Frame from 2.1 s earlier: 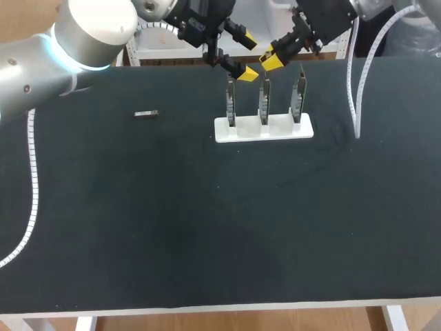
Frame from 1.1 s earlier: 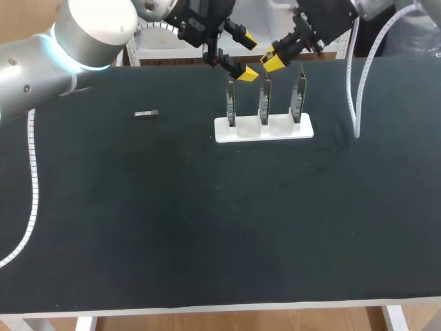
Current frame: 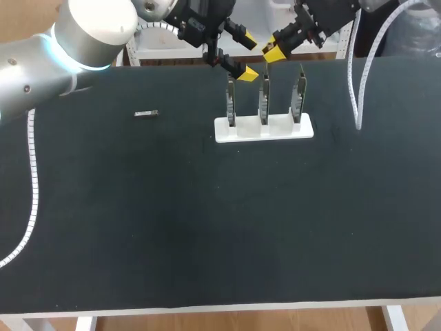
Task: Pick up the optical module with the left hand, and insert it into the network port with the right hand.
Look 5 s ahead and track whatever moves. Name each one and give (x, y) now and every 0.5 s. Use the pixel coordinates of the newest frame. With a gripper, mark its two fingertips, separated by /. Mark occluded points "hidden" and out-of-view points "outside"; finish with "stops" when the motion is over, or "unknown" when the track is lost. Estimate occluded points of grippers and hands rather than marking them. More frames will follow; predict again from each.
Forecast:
robot's right gripper: (265, 57)/(263, 53) (266, 62)/(264, 58) (265, 65)/(264, 61) (265, 67)/(263, 63) (264, 67)/(262, 64) (263, 66)/(262, 62) (263, 66)/(262, 62) (262, 65)/(261, 61) (261, 62)/(260, 58) (263, 63)/(262, 59) (263, 67)/(262, 63)

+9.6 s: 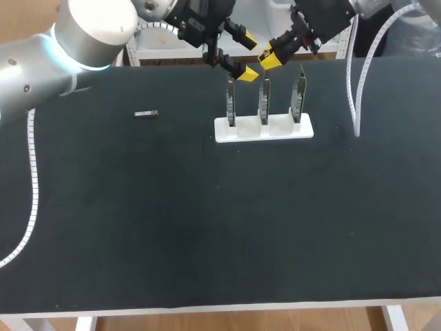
robot's right gripper: (262, 64)/(261, 61) (262, 67)/(261, 63) (263, 70)/(261, 67) (262, 71)/(261, 67) (265, 80)/(258, 60) (266, 81)/(257, 60) (266, 81)/(257, 60) (266, 81)/(257, 60) (266, 81)/(257, 60) (267, 79)/(259, 57) (268, 72)/(259, 50)

